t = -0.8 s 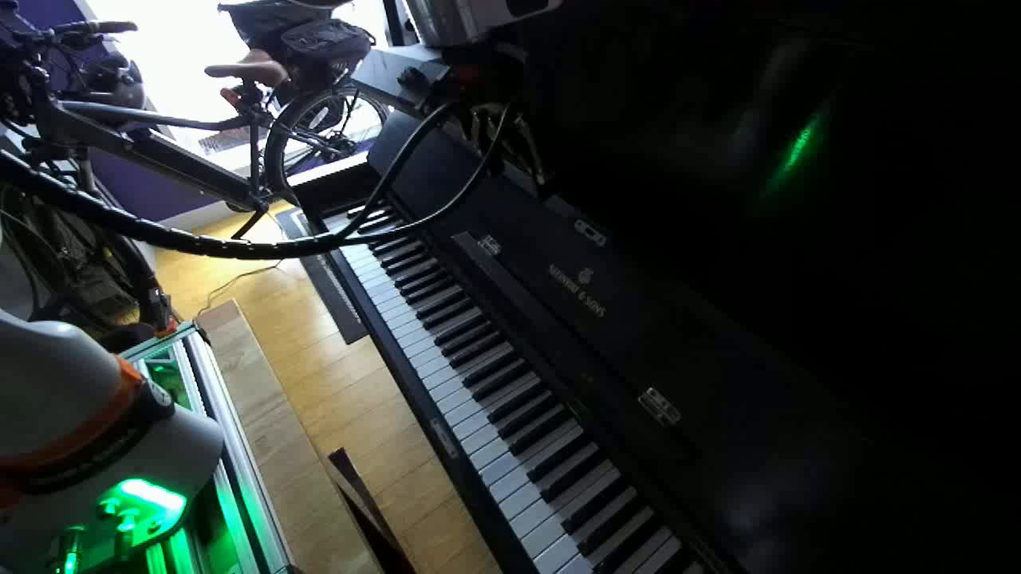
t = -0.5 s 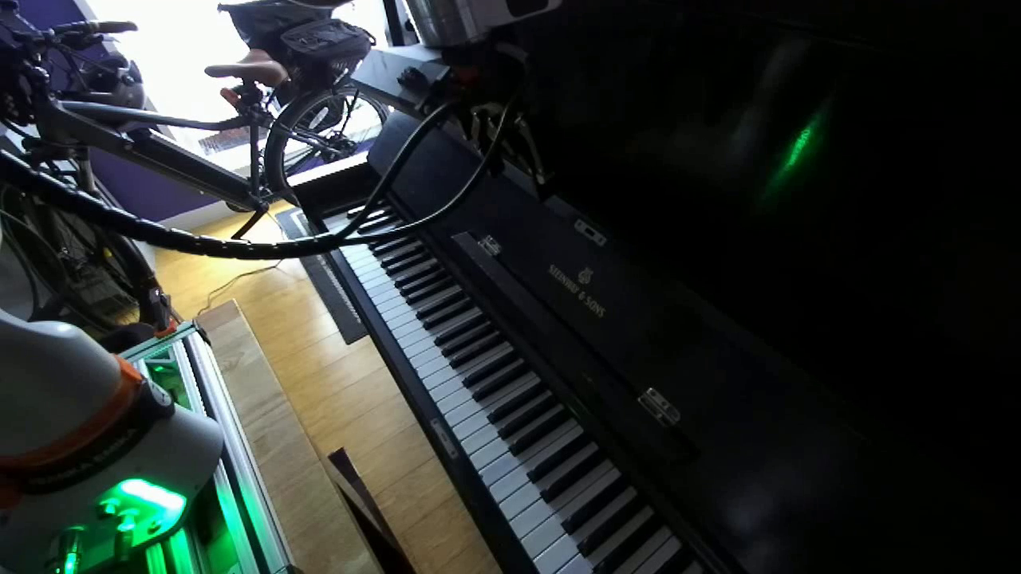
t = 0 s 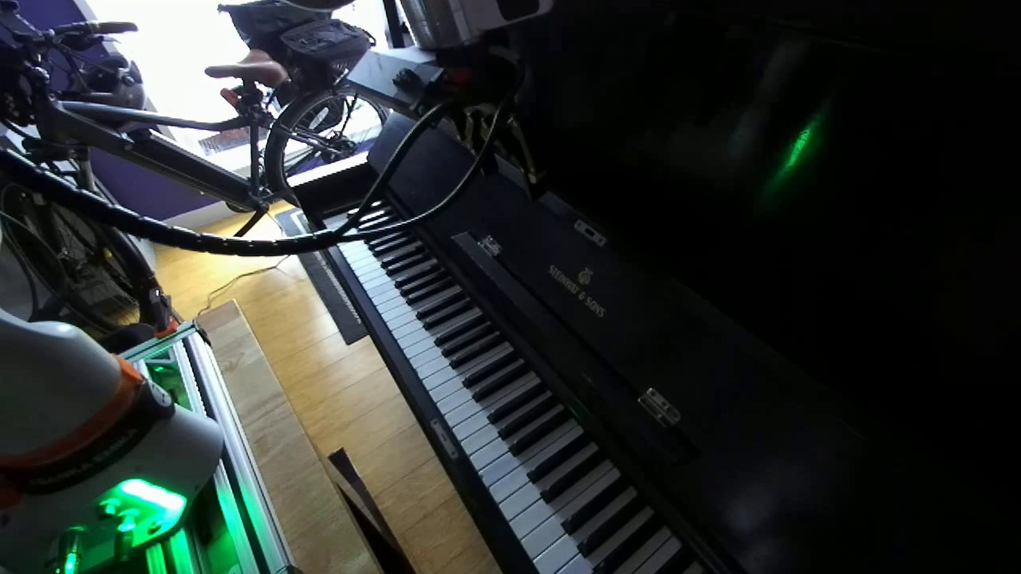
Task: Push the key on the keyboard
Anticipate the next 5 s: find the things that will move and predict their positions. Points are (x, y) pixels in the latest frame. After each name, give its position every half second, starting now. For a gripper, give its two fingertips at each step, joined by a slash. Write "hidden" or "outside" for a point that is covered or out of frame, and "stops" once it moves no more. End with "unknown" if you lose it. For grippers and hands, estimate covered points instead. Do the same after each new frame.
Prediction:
gripper: (536, 195)/(491, 174) (452, 192)/(419, 173) (404, 214)/(379, 195) (403, 219)/(378, 199) (386, 250)/(366, 229) (387, 257)/(380, 249) (390, 260)/(390, 260) (396, 263)/(396, 263) stops

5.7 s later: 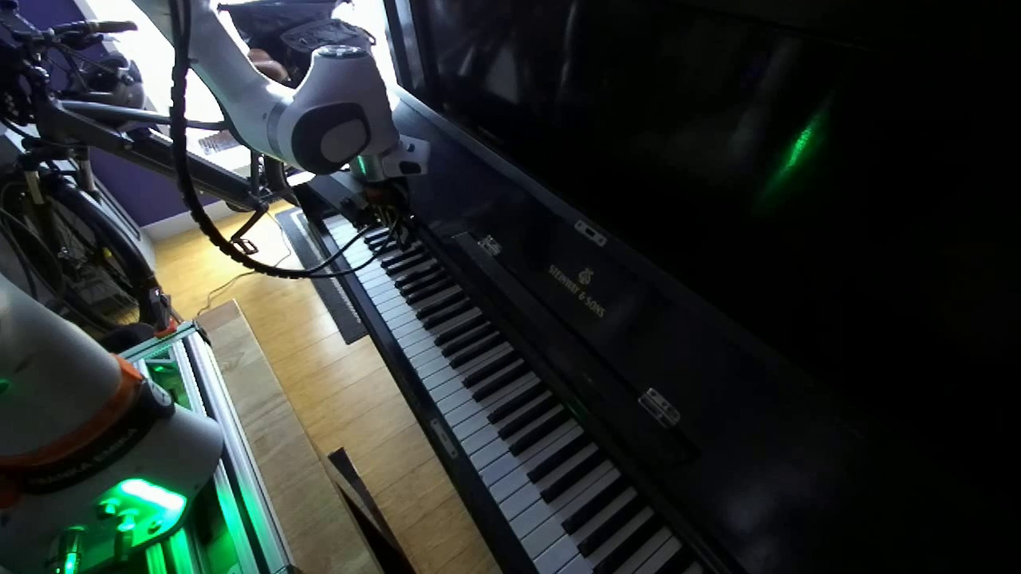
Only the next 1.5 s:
gripper: (405, 248)/(403, 246) (403, 224)/(383, 212) (395, 183)/(362, 167) (389, 149)/(356, 132)

